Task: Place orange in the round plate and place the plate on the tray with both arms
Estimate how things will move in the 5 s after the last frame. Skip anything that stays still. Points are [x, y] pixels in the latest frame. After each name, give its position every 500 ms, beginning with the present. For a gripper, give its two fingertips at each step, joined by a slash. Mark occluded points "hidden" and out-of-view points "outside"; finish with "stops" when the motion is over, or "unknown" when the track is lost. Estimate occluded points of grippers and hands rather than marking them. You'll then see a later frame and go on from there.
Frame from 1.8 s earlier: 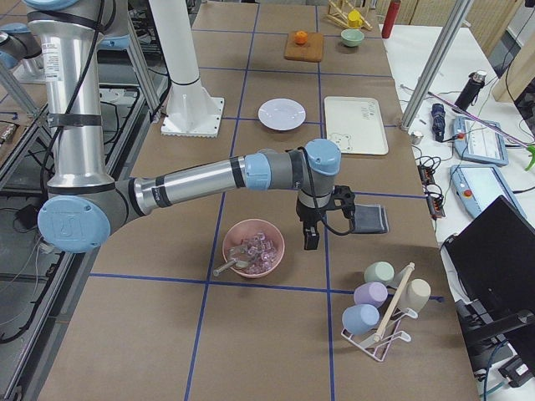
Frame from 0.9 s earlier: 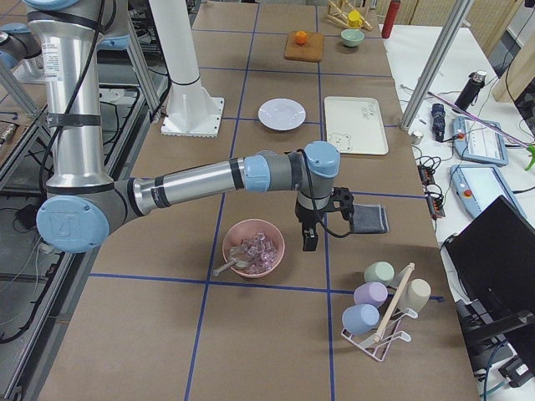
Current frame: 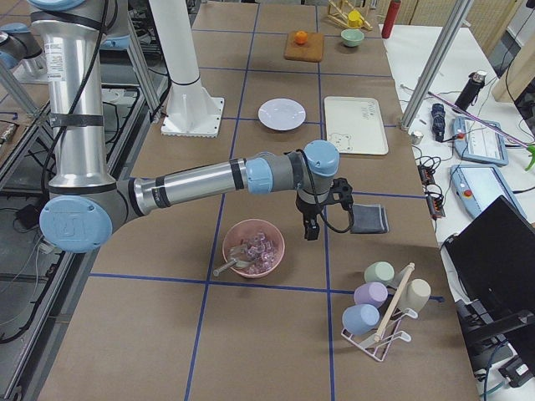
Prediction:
orange: [301, 38] [301, 38] [301, 38] [301, 38] [301, 38] [301, 38] [302, 39] [305, 42] [308, 47] [297, 73] [285, 100]
robot's left gripper: [304, 0]/[302, 6] [303, 17]/[303, 25] [303, 29]/[302, 36] [304, 31]/[304, 39] [303, 35]/[302, 42] [301, 36]/[301, 43] [300, 38]/[300, 45] [302, 40]/[302, 46] [307, 48]/[308, 54] [295, 77]/[298, 84] [283, 101]/[286, 109]

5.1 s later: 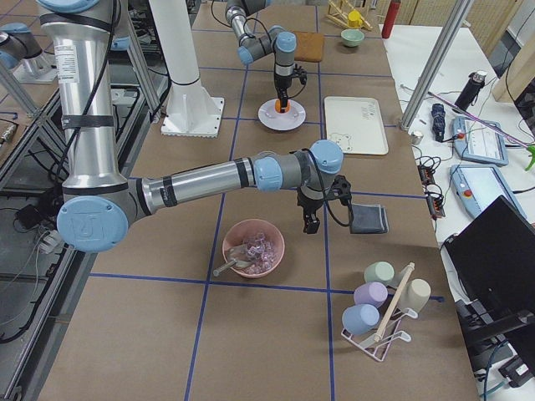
robot's left gripper: [280, 105]/[283, 113] [278, 111]/[279, 119] [278, 112]/[280, 120] [278, 112]/[280, 121] [279, 110]/[281, 120] [284, 99]/[287, 108] [292, 82]/[295, 90] [299, 67]/[301, 75] [301, 62]/[303, 70] stops
robot's right gripper: [300, 206]/[306, 231] [301, 206]/[307, 230] [301, 206]/[307, 230] [300, 206]/[307, 231] [302, 204]/[308, 228] [309, 187]/[314, 210] [307, 159]/[306, 180] [294, 128]/[290, 148] [290, 113]/[283, 132] [286, 112]/[279, 130] [283, 114]/[276, 131]

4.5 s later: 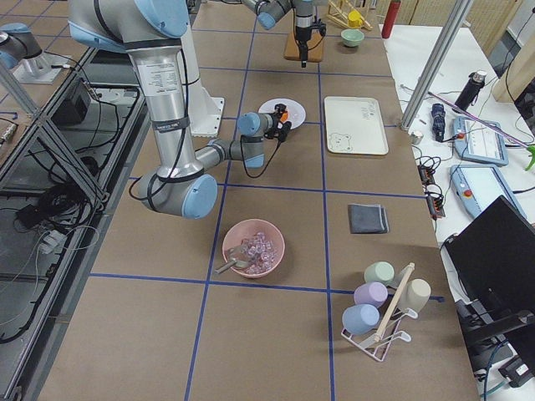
orange: [281, 114] [281, 114] [282, 113] [282, 112] [284, 110] [289, 108] [294, 106] [309, 99] [325, 104] [340, 111] [356, 117]
white round plate: [282, 114] [282, 114] [282, 114] [283, 113] [284, 111] [286, 108] [288, 105] [302, 98] [317, 103] [333, 110] [348, 117]
robot's left gripper: [301, 62]/[303, 70] [301, 62]/[303, 70] [301, 61]/[303, 69] [301, 61]/[303, 69] [301, 61]/[303, 68] [301, 61]/[303, 68] [301, 61]/[303, 68] [301, 60]/[303, 68] [300, 59]/[302, 66] [298, 53]/[300, 60] [298, 50]/[300, 57]
robot's right gripper: [286, 113]/[278, 131] [283, 114]/[276, 131] [283, 113]/[276, 130] [284, 111]/[277, 128] [283, 111]/[277, 126] [281, 115]/[280, 118] [283, 110]/[283, 111] [296, 105]/[295, 106] [327, 111]/[326, 112] [341, 118]/[341, 118] [345, 115]/[338, 123]

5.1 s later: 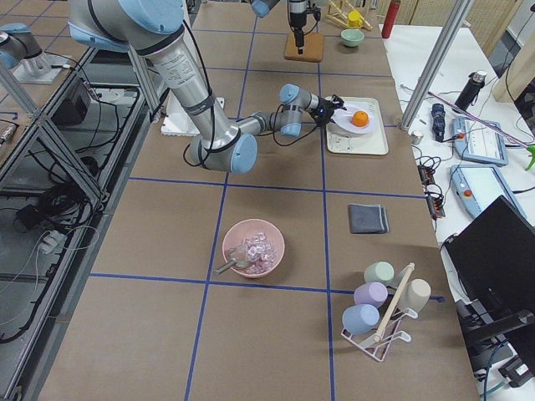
robot's left gripper: [298, 49]/[300, 57] [298, 49]/[300, 57] [299, 50]/[301, 57] [302, 44]/[303, 52] [305, 34]/[304, 43] [309, 16]/[306, 25] [309, 3]/[306, 11] outside/[303, 4] outside/[293, 7] stops
robot's right gripper: [345, 111]/[336, 122] [339, 97]/[326, 113] [332, 101]/[319, 118] [337, 119]/[325, 138] [342, 148]/[334, 172] [336, 182]/[335, 208] [332, 207]/[339, 233] [330, 217]/[344, 242] [323, 217]/[336, 243] [318, 216]/[329, 242] [311, 222]/[322, 248]

